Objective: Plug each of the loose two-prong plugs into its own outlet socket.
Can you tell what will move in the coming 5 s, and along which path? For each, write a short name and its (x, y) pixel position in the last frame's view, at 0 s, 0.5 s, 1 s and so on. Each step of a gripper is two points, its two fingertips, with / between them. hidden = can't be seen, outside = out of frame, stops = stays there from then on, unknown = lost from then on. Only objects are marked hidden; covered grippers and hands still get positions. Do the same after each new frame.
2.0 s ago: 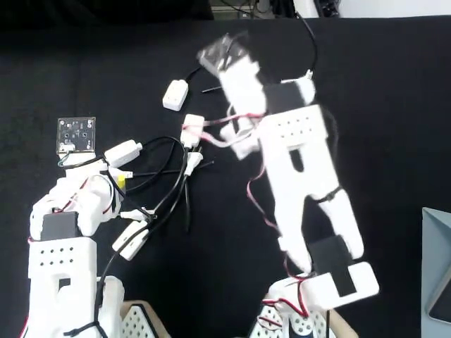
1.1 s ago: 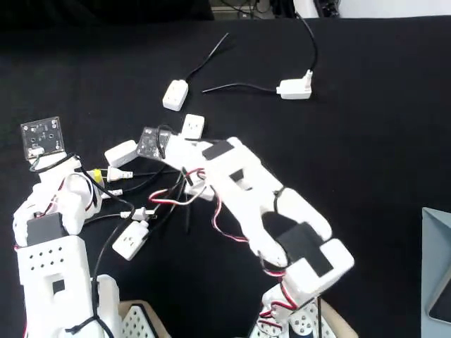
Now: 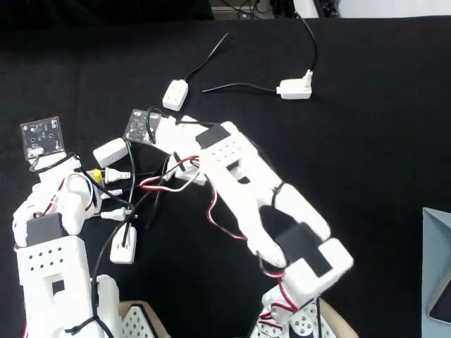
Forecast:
right gripper: (180, 167)/(190, 156) (173, 172)/(185, 159) (168, 177)/(175, 168) (200, 181)/(208, 173) (226, 185)/(234, 177) (229, 188)/(239, 179) (233, 192)/(244, 182) (234, 195)/(246, 184) (235, 197)/(245, 187) (237, 198)/(245, 189) (238, 189)/(246, 181)

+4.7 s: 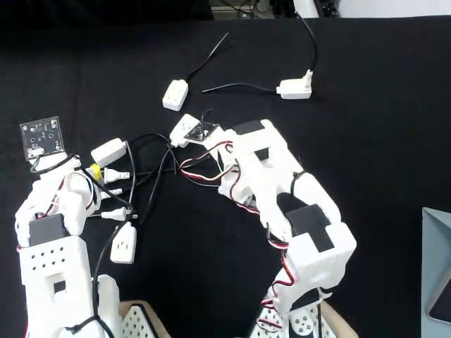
white two-prong plug with black cord: hidden hidden hidden hidden hidden (183, 175) (181, 185) hidden (208, 172) (225, 169) (225, 170)
left gripper: (97, 168)/(80, 172) (105, 167)/(87, 170) (112, 166)/(94, 168) (126, 162)/(105, 162) (143, 156)/(120, 154) (161, 151)/(135, 145) (179, 155)/(150, 147) (176, 161)/(147, 149) (164, 142)/(133, 136) (181, 128)/(148, 124) (185, 112)/(156, 109)
right gripper: (237, 198)/(245, 189) (239, 184)/(246, 176) (240, 170)/(248, 162) (226, 166)/(234, 159) (200, 170)/(210, 163) (175, 174)/(186, 167) (177, 189)/(185, 178) (184, 185)/(193, 175) (200, 173)/(211, 165) (216, 169)/(228, 162) (216, 171)/(228, 163)

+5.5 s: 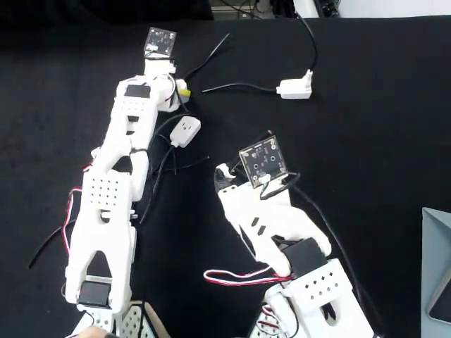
white two-prong plug with black cord: (225, 171) (233, 173) (242, 174) (261, 169) (269, 170) (266, 171) (262, 172) (240, 181) (208, 195) (182, 207) (182, 204)
white outlet socket with black cord: (175, 94) hidden hidden hidden (201, 163) (197, 178) (193, 196) (191, 204) (191, 204) (191, 204) hidden
left gripper: (189, 96)/(164, 94) (189, 98)/(168, 93) (189, 100)/(171, 92) (198, 98)/(180, 89) (214, 143)/(197, 134) (210, 162)/(189, 154) (199, 171)/(175, 165) (171, 176)/(147, 172) (131, 177)/(109, 177) (100, 178)/(80, 182) (101, 180)/(81, 183)
right gripper: (216, 172)/(228, 164) (224, 173)/(236, 165) (233, 174)/(245, 167) (252, 169)/(265, 163) (260, 169)/(273, 163) (257, 170)/(271, 164) (253, 170)/(266, 165) (233, 180)/(245, 174) (202, 197)/(212, 188) (177, 210)/(185, 200) (175, 208)/(185, 198)

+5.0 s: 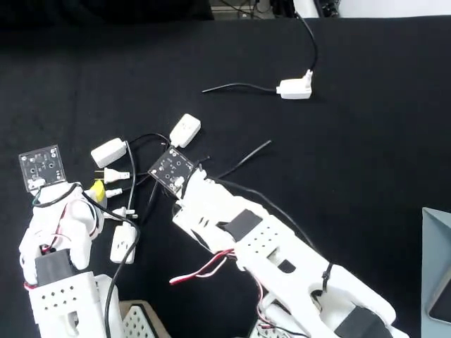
white two-prong plug with black cord: (182, 204) (182, 204) hidden hidden hidden hidden hidden hidden (264, 101) stops
left gripper: (101, 180)/(81, 183) (101, 180)/(81, 183) (101, 181)/(81, 184) (101, 182)/(82, 185) (101, 182)/(82, 185) (102, 184)/(83, 186) (103, 184)/(83, 187) (103, 184)/(83, 187) (94, 181)/(74, 186) (62, 178)/(44, 186) (14, 181)/(0, 192)
right gripper: (175, 208)/(185, 198) (175, 208)/(185, 198) (179, 202)/(189, 192) (183, 196)/(192, 186) (196, 176)/(206, 167) (244, 121)/(256, 115) (258, 104)/(273, 100) (242, 110)/(260, 104) (219, 138)/(238, 129) (194, 171)/(212, 159) (142, 189)/(157, 174)

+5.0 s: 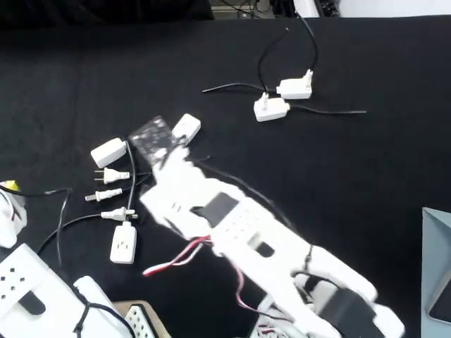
white two-prong plug with black cord: (118, 214) (118, 214) hidden hidden hidden (151, 144) (218, 127) (235, 158) (195, 173) (183, 179) (182, 184)
white outlet socket with black cord: (123, 244) (123, 244) (123, 244) (123, 245) (131, 229) (154, 204) (203, 204) (212, 258) stops
left gripper: (14, 181)/(0, 192) (18, 184)/(2, 195) (23, 189)/(6, 199) (26, 192)/(8, 201) (26, 191)/(8, 201) (29, 189)/(11, 199) (54, 178)/(34, 184) (113, 154)/(92, 156) (124, 123)/(95, 134) (157, 125)/(123, 134) (175, 156)/(142, 147)
right gripper: (142, 189)/(157, 174) (120, 210)/(132, 194) (111, 221)/(120, 205) (106, 218)/(112, 205) (117, 189)/(122, 179) (149, 150)/(156, 140) (211, 130)/(221, 122) (223, 156)/(235, 149) (182, 173)/(193, 163) (173, 180)/(184, 169) (175, 188)/(186, 177)

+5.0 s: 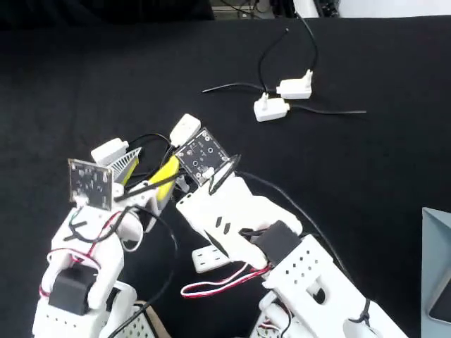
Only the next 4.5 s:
white two-prong plug with black cord: (182, 184) (205, 165) (272, 143) (310, 141) (327, 142) (328, 142) (326, 143) (307, 147) (260, 158) (214, 175)
white outlet socket with black cord: (212, 258) (212, 258) (212, 258) (212, 258) (212, 258) hidden hidden (200, 204) stops
left gripper: (175, 156)/(142, 147) (161, 158)/(126, 151) (180, 211)/(151, 198) (198, 252)/(179, 233) (210, 270)/(198, 247) (212, 248)/(202, 226) (210, 223)/(196, 201) (187, 208)/(166, 190) (149, 187)/(123, 181) (131, 186)/(107, 184)
right gripper: (175, 188)/(186, 177) (197, 168)/(210, 159) (263, 144)/(278, 138) (301, 141)/(316, 138) (318, 141)/(334, 140) (319, 142)/(335, 140) (317, 142)/(333, 141) (298, 147)/(314, 144) (252, 161)/(266, 154) (208, 178)/(220, 170)

